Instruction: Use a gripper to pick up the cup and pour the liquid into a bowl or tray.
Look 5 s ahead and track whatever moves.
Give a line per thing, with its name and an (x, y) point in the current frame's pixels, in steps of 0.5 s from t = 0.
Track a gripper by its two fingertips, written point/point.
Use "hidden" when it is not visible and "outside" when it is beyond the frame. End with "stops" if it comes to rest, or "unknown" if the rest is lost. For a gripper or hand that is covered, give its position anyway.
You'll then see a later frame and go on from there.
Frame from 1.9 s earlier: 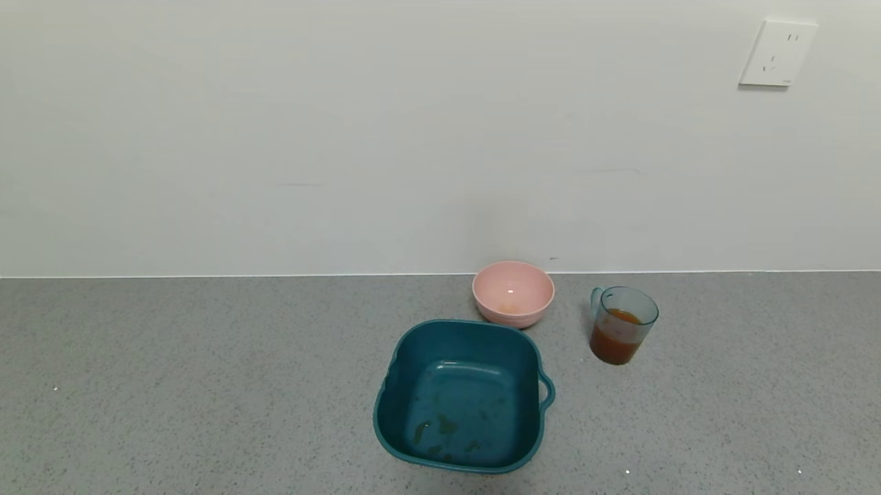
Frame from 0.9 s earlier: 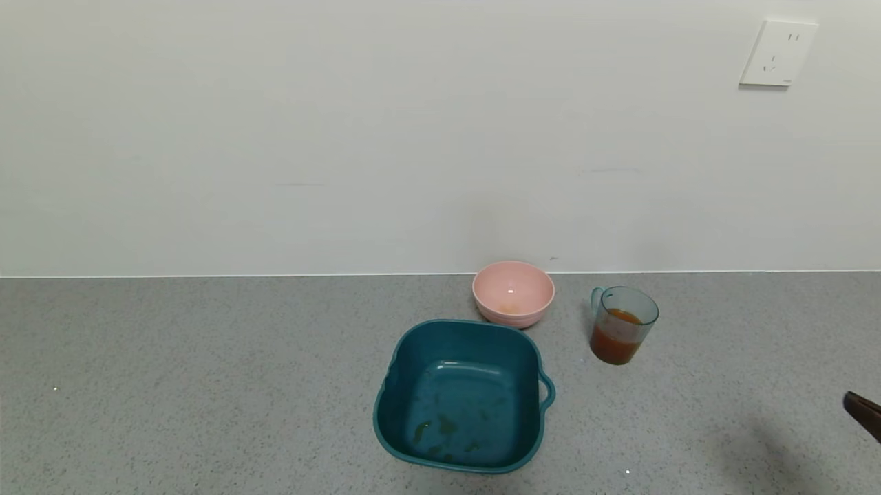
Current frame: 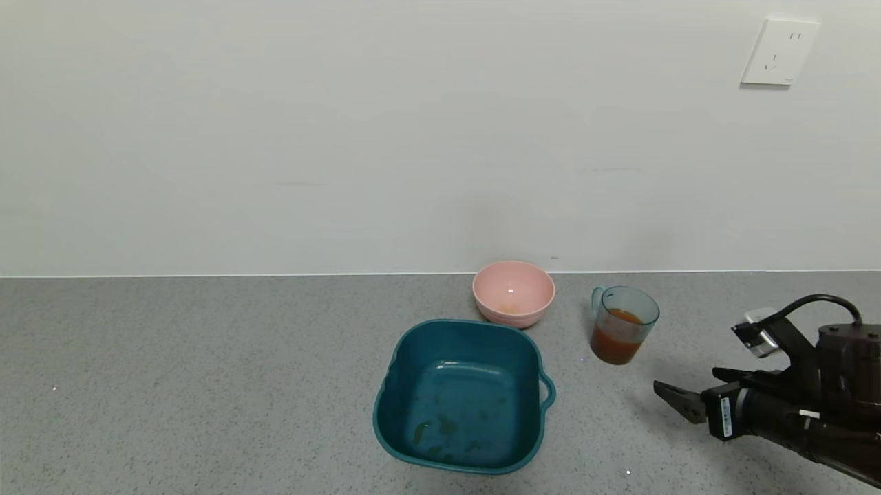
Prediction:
translucent teal cup: (622, 325) (622, 325) (622, 325) (622, 325) (622, 325) (622, 325) (622, 325) (622, 325) (622, 325) (624, 320) (633, 292)
robot's right gripper: (664, 386)/(721, 372) (637, 377)/(689, 364) (619, 362)/(669, 350) (611, 349)/(660, 337) (603, 342)/(651, 331) (596, 336)/(644, 325) (593, 330)/(641, 320) (596, 327)/(636, 319) (597, 329)/(634, 321) (599, 324)/(636, 315) (608, 297)/(647, 289)

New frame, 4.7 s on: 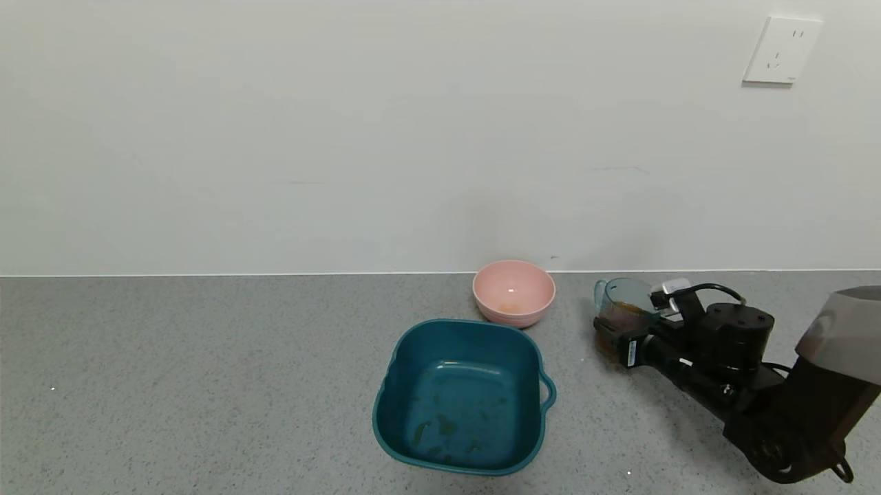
translucent teal cup: (625, 318) (636, 279) (636, 254) (633, 233) (623, 224) (604, 234) (588, 246) (579, 250) (573, 253) stops
robot's right gripper: (601, 319)/(638, 311) (610, 284)/(651, 276) (613, 235)/(656, 227) (610, 226)/(653, 214) (597, 234)/(637, 218) (583, 245)/(621, 228) (569, 255)/(606, 236) (561, 259)/(597, 239) (557, 261)/(591, 237) stops

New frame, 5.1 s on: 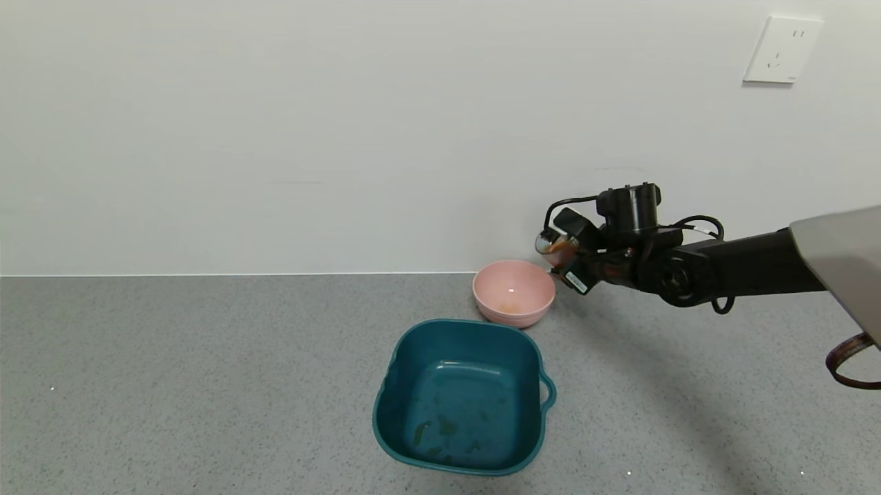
translucent teal cup: (570, 254) (567, 248) (564, 242) (563, 239) (562, 237) (560, 232) (557, 229) (553, 226) (549, 226) (547, 226) (550, 234)
robot's right gripper: (558, 267)/(585, 236) (554, 260)/(576, 227) (554, 253)/(571, 217) (556, 249)/(570, 211) (556, 247)/(567, 209) (560, 243)/(567, 204) (562, 240)/(565, 201) (561, 230)/(556, 192) (555, 230)/(545, 194) stops

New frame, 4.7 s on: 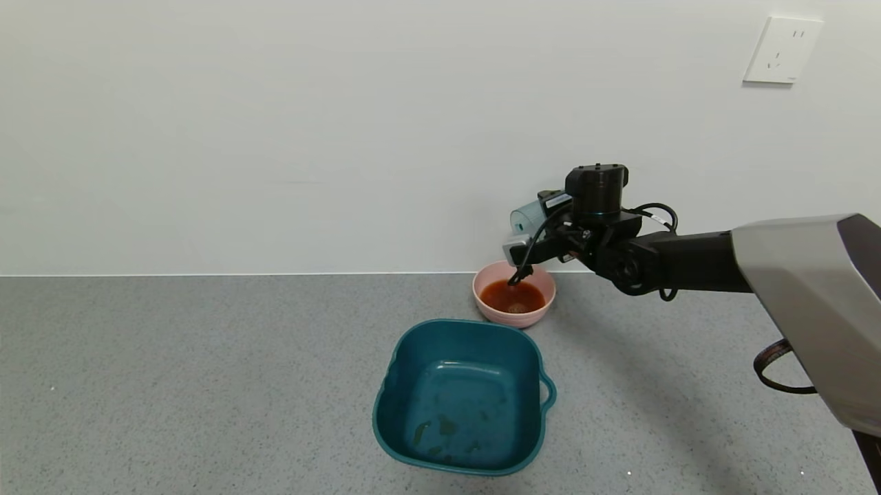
translucent teal cup: (546, 227) (552, 237) (560, 246) (582, 251) (605, 264) (625, 267) (639, 270) (643, 280) (629, 296) (619, 305) (614, 308)
robot's right gripper: (554, 231)/(543, 195) (553, 244)/(551, 204) (554, 268)/(569, 227) (567, 269)/(598, 236) (582, 275)/(624, 258) (596, 270)/(642, 262) (614, 274)/(662, 272) (615, 284)/(661, 283) (606, 297)/(649, 297) (595, 303)/(636, 302) (589, 305)/(632, 304)

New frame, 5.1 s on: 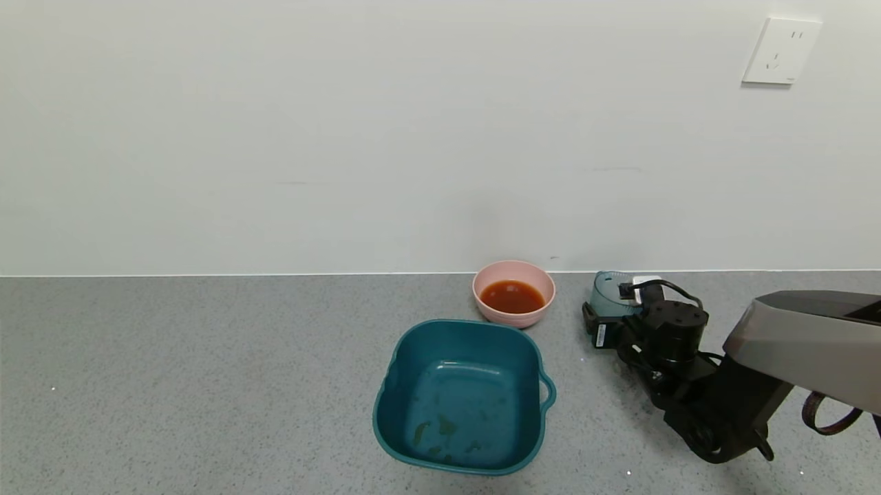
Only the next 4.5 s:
robot's right gripper: (588, 305)/(633, 304) (585, 301)/(634, 300) (589, 296)/(642, 294) (598, 279)/(655, 277) (621, 273)/(684, 268) (690, 295)/(767, 285) (786, 346)/(875, 331) outside outside outside

